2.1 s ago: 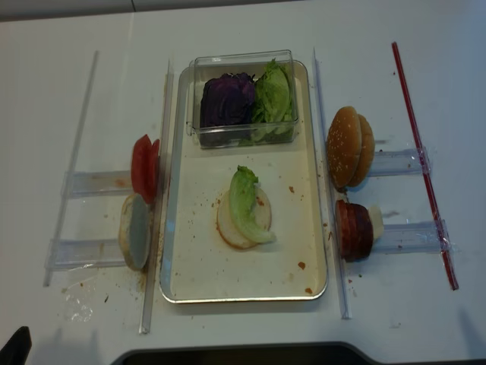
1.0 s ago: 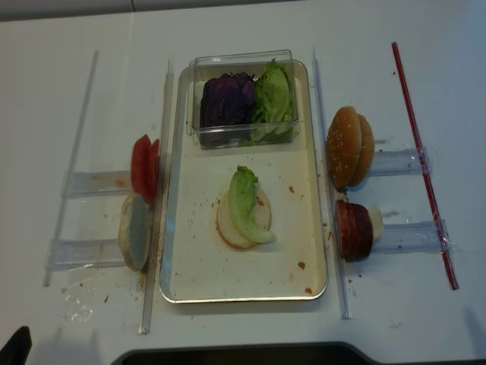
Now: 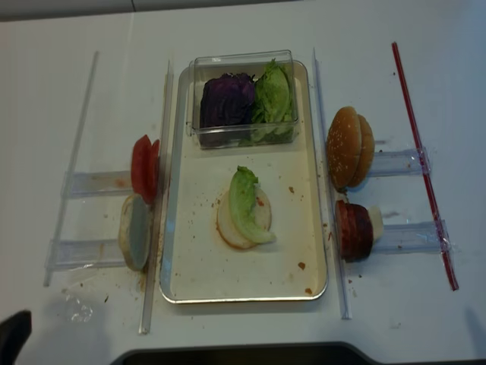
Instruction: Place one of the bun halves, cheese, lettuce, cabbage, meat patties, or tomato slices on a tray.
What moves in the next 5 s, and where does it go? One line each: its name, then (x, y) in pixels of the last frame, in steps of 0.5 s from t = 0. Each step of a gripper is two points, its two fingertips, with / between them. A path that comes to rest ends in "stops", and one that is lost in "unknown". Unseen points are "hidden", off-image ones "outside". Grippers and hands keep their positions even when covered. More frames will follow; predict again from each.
black robot gripper: (27, 312)/(3, 320) (35, 222)/(7, 237) (58, 154)/(32, 156) (68, 154)/(31, 157) (109, 141)/(74, 138) (136, 148)/(103, 145) (164, 156)/(133, 152) (173, 169)/(144, 164) (170, 175)/(145, 170) (163, 174)/(146, 170) (156, 169)/(146, 166)

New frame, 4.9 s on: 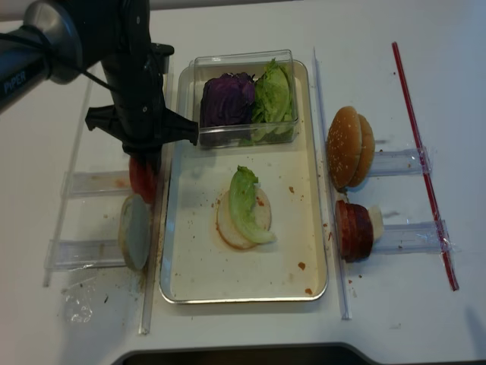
tomato slice: (150, 172) (150, 162) (148, 142) (172, 159) (196, 175) (229, 202) (242, 196) (249, 195) (247, 197) stops
black robot gripper: (156, 172)/(147, 169) (156, 155)/(145, 152) (153, 132)/(143, 129) (177, 155)/(167, 152) (202, 177)/(192, 175) (234, 205)/(225, 202) (246, 199)/(237, 198) (253, 198)/(243, 197) (252, 201)/(242, 199) stops

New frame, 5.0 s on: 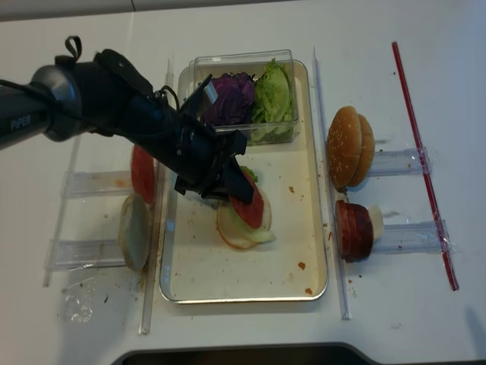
tomato slice: (246, 199) (245, 206) (244, 210) stops
black robot gripper: (251, 203)/(240, 202) (251, 206)/(234, 209) (247, 216)/(232, 223) (241, 214)/(228, 222) (231, 205)/(219, 212) (222, 190)/(209, 195) (192, 171)/(177, 172) (153, 154)/(136, 152) (104, 132)/(86, 131) (80, 177)/(60, 175) (68, 222)/(47, 219)

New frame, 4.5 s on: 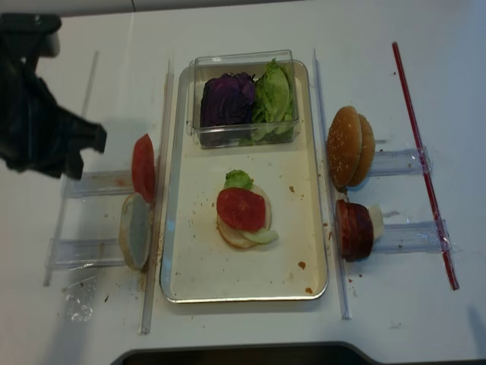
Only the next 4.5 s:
tomato slice: (143, 169) (143, 169) (143, 169) (143, 169) (143, 169) (143, 169) (143, 169) (143, 169) (148, 169) (154, 170)
black robot gripper: (79, 179)/(59, 177) (67, 224)/(47, 221) (56, 269)/(35, 265) (44, 314)/(23, 309) (27, 327)/(4, 322) (29, 329)/(5, 324) (32, 330)/(3, 324) (54, 335)/(0, 325) stops

